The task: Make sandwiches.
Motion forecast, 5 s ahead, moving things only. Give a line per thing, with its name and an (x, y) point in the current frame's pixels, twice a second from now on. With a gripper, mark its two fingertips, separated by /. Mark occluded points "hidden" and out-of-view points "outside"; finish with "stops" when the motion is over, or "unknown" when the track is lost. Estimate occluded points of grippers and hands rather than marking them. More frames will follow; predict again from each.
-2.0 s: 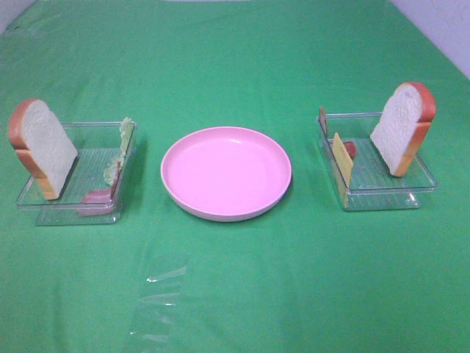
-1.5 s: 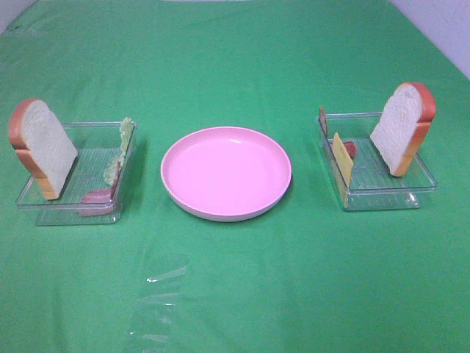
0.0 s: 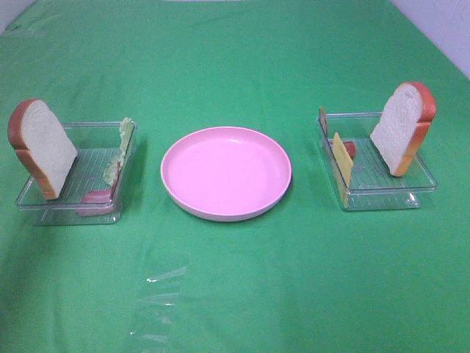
white bread slice: (43, 149) (43, 149) (43, 149) (43, 149) (43, 149) (45, 150) (50, 137) (63, 84) (76, 32) (164, 47) (214, 131)
left gripper: outside (0, 93)/(57, 97) (2, 119)/(65, 124) (7, 145)/(69, 150) (17, 144)/(57, 149) (26, 144)/(53, 149) (35, 130)/(52, 133) (45, 76)/(63, 76) (54, 22)/(73, 19) (143, 47)/(163, 39) (199, 131)/(216, 123)

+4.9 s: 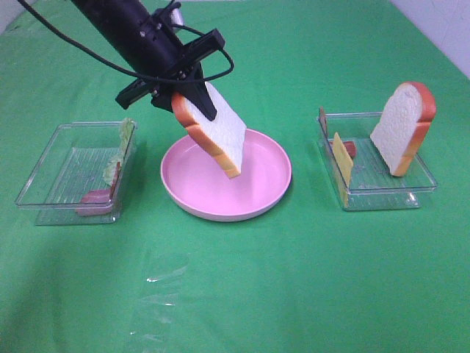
white bread slice: (211, 129) (234, 148) (237, 149) (238, 158) (237, 161) (230, 165) (223, 176) stops
left gripper: (195, 128)/(213, 120) (220, 149)/(236, 140) (223, 151)/(239, 141) (224, 161)/(240, 152) (225, 163)/(241, 154) (204, 171)/(246, 151) (164, 154)/(213, 142) (133, 99)/(197, 95) (95, 66)/(167, 72) (72, 104)/(142, 111) (77, 137)/(142, 148)

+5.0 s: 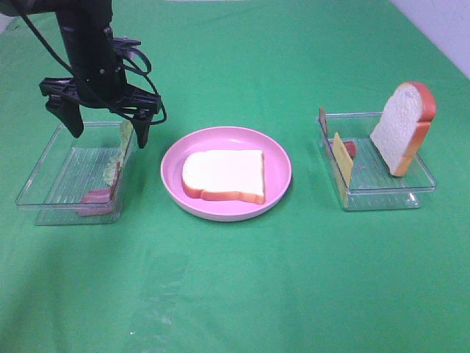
green lettuce leaf: (119, 152) (119, 152) (119, 152) (118, 152) (122, 126) (134, 87) (197, 102) (260, 122) (262, 151) (246, 165) (239, 167)
left gripper: (77, 137)/(142, 148) (94, 144)/(128, 150) (107, 149)/(134, 152) (117, 149)/(124, 152) (116, 127)/(122, 129) (126, 83)/(133, 86) (190, 100)/(197, 99) (254, 123)/(262, 117) (253, 149)/(261, 145) (226, 159)/(235, 158) (200, 132)/(231, 133)

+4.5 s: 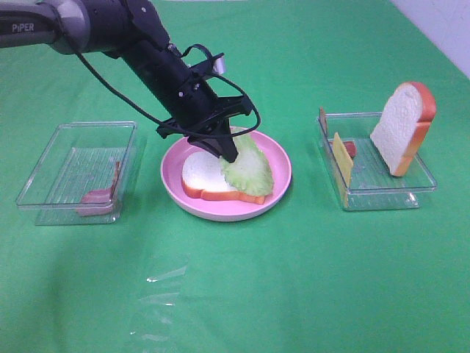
green lettuce leaf: (246, 165) (239, 167) (232, 168) stops
left gripper: (228, 161)/(235, 160) (202, 134)/(231, 134) (176, 107)/(228, 109) (124, 71)/(192, 81) (87, 117)/(162, 128) (77, 144)/(152, 159) (76, 173)/(147, 191) (74, 184)/(144, 204) (83, 187)/(134, 202) (89, 190)/(135, 203) (98, 186)/(131, 194)

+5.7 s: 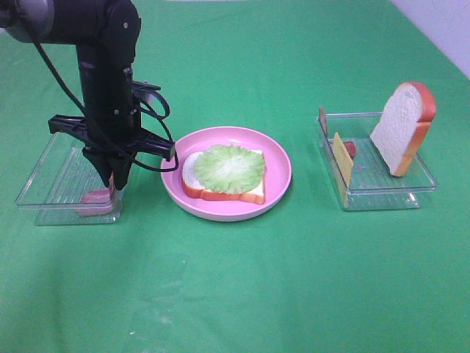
bacon strip: (102, 195) (101, 194) (111, 176) (125, 153) (138, 130) (218, 127) (250, 153) (238, 169) (224, 172) (218, 171) (217, 172)
left gripper: (108, 187)/(119, 190) (109, 186)/(116, 189) (116, 167)/(123, 170) (125, 144)/(132, 146) (134, 120)/(141, 123) (207, 118)/(215, 115) (245, 146)/(253, 142) (222, 162)/(229, 159) (204, 163)/(211, 160) (183, 142)/(212, 151) (108, 95)/(164, 113)

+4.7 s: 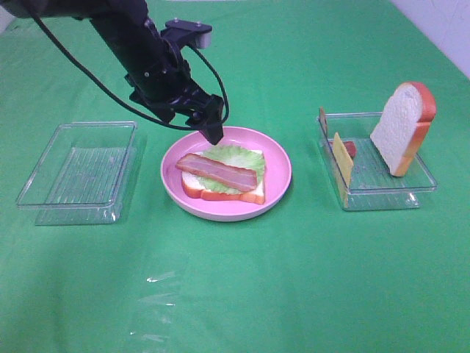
left gripper: (166, 122)/(216, 144) (58, 71)/(119, 86) outside outside outside outside outside outside outside outside outside

